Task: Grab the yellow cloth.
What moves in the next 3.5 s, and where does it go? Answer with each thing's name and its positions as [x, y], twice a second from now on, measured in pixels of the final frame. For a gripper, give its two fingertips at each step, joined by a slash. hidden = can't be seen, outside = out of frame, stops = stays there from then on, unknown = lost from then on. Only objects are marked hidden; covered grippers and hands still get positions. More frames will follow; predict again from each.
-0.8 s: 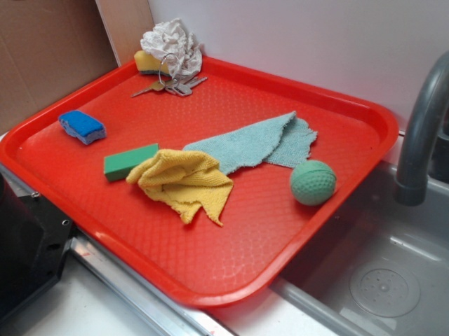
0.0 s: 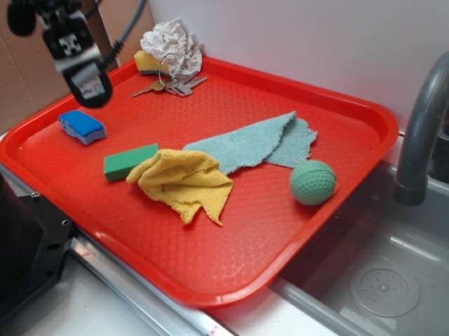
yellow cloth: [184, 182] [183, 186] [183, 189] [182, 190] [181, 190] [182, 191] [145, 196] [120, 128]
black robot gripper: [73, 76]/[87, 55] [101, 119]/[114, 98] [129, 163]/[142, 142] [143, 182]/[155, 162] [149, 184]/[159, 166] [156, 187]/[163, 173] [107, 186]/[114, 175] [74, 108]/[81, 99]

